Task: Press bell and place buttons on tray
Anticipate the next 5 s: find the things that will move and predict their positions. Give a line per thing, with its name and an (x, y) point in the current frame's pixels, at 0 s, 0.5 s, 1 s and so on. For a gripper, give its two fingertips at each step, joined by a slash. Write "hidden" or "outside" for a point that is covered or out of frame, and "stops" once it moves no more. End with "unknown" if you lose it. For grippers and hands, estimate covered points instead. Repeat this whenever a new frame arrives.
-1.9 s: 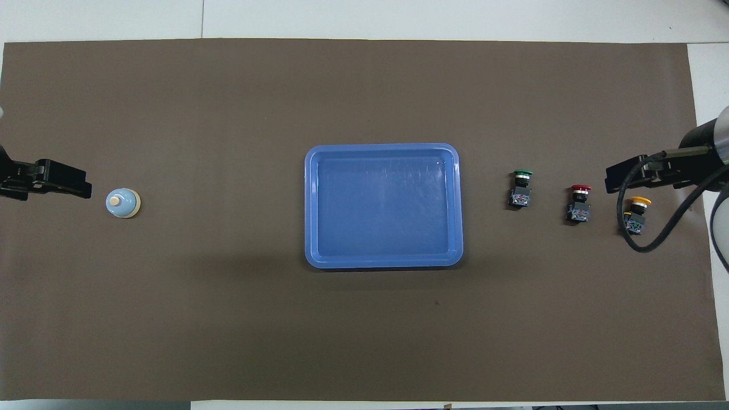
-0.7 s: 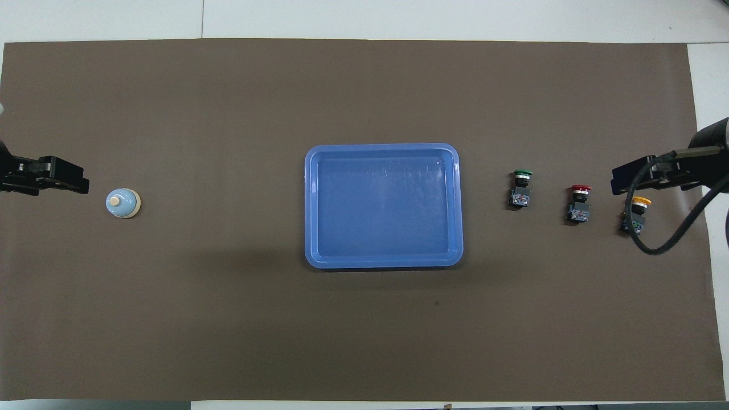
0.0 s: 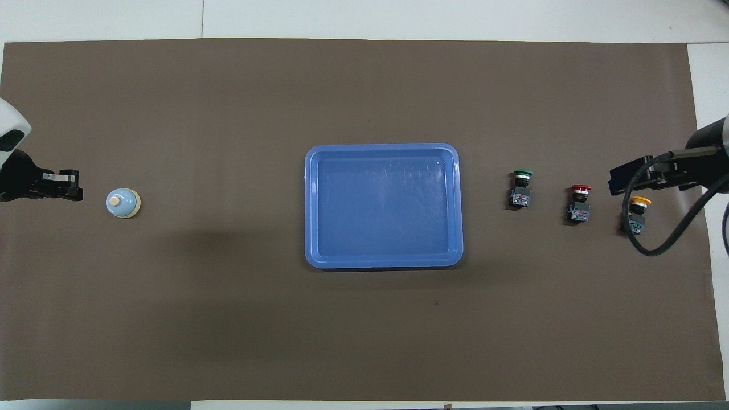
robot's left gripper: (80, 193)/(79, 193) (98, 193)/(98, 193) (110, 201)/(109, 201) (115, 200)/(114, 200) (97, 191)/(64, 193) (89, 209)/(36, 209) (88, 206)/(35, 205) (94, 205)/(41, 205) (93, 203)/(39, 204) (85, 198)/(27, 196) (83, 196)/(23, 193)
robot's right gripper: (680, 182)/(615, 187) (692, 183)/(627, 186) (690, 183)/(625, 186) (690, 183)/(625, 186) (686, 184)/(622, 188) (619, 180)/(566, 181) (543, 178)/(500, 174) (535, 182)/(496, 176) (536, 185)/(497, 179) (528, 188)/(505, 185) (527, 185)/(510, 183)

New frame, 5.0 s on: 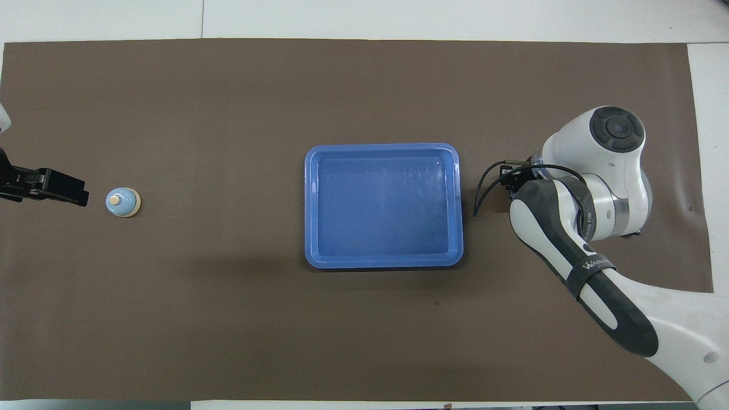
green push button: (516, 183) (434, 186) hidden hidden (425, 204) stops
red push button: hidden (579, 204) (579, 204) (579, 204) (579, 204) (579, 204) (579, 204) (579, 204) (578, 204) (571, 198) (497, 189)
robot's right gripper: (527, 186)/(510, 184) (455, 193)/(436, 189) (434, 201)/(417, 198) (439, 205)/(415, 199) (469, 193)/(427, 181) (576, 166)/(530, 153) (607, 178)/(566, 167) (599, 195)/(559, 188) (589, 199)/(571, 196) (585, 199)/(571, 196) (513, 180)/(497, 176)

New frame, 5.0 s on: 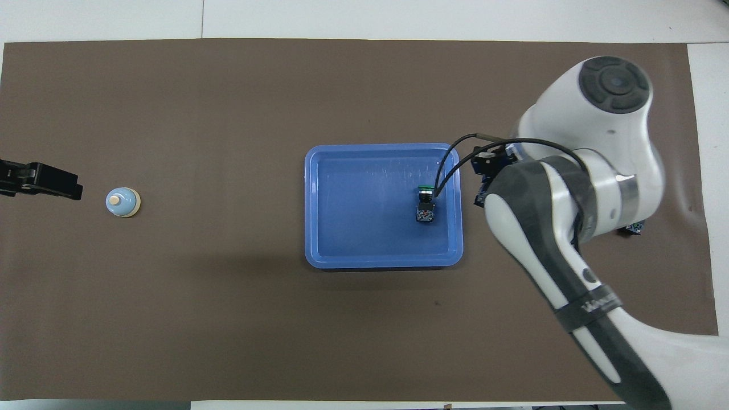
red push button: (486, 189) hidden hidden hidden (384, 211) stops
yellow push button: (636, 215) (636, 215) (636, 215) (636, 215) (636, 215) (636, 215) (636, 215) (635, 215) (630, 214) (628, 209) (515, 189)
robot's right gripper: (501, 182)/(485, 178) (399, 209)/(384, 207) (393, 205)/(379, 204) (405, 204)/(374, 201) (469, 175)/(426, 164) (632, 156)/(585, 149) (672, 186)/(629, 180) (653, 206)/(612, 202) (639, 210)/(618, 208) (635, 204)/(617, 202) (530, 181)/(511, 177)

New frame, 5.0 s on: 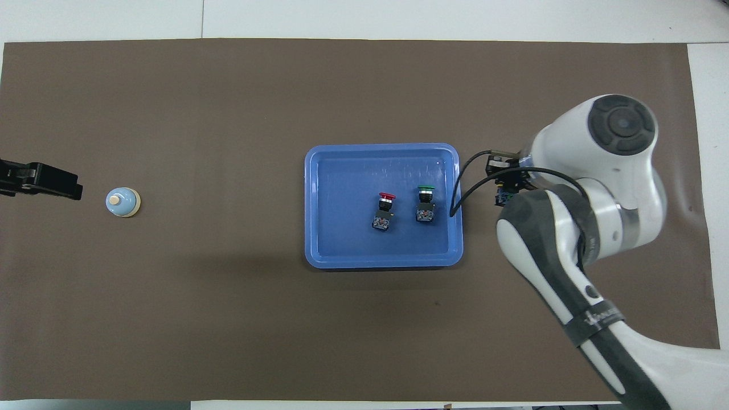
yellow push button: (506, 188) hidden hidden hidden hidden (345, 211) stops
robot's left gripper: (77, 191)/(16, 189) (77, 191)/(16, 189) (77, 191)/(16, 189) (77, 191)/(16, 189) (77, 191)/(16, 189) (72, 182)/(39, 180) (70, 188)/(69, 188) (104, 186)/(104, 186) (110, 190)/(109, 190) (116, 197)/(116, 197) (113, 191)/(84, 193)
robot's right gripper: (519, 183)/(500, 178) (402, 196)/(384, 190) (362, 200)/(345, 195) (359, 209)/(337, 203) (417, 177)/(378, 158) (542, 150)/(493, 141) (648, 168)/(587, 165) (666, 197)/(600, 195) (666, 199)/(601, 199) (672, 198)/(606, 199) (672, 198)/(606, 199)

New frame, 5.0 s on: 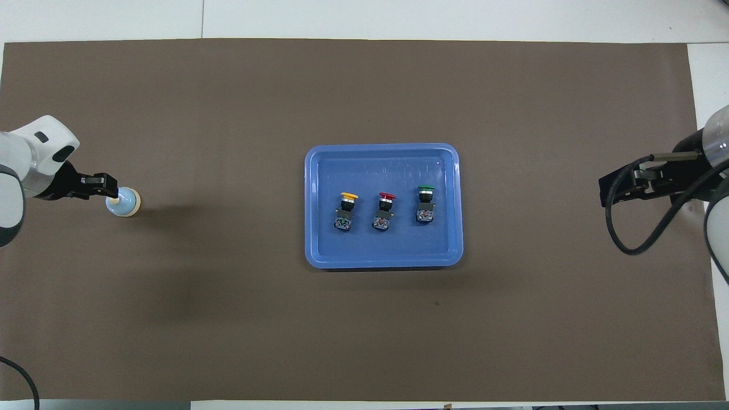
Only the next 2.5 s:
robot's left gripper: (115, 191)/(88, 192) (96, 210)/(43, 209) (96, 218)/(41, 216) (105, 217)/(50, 213) (109, 206)/(55, 202) (113, 203)/(58, 197)

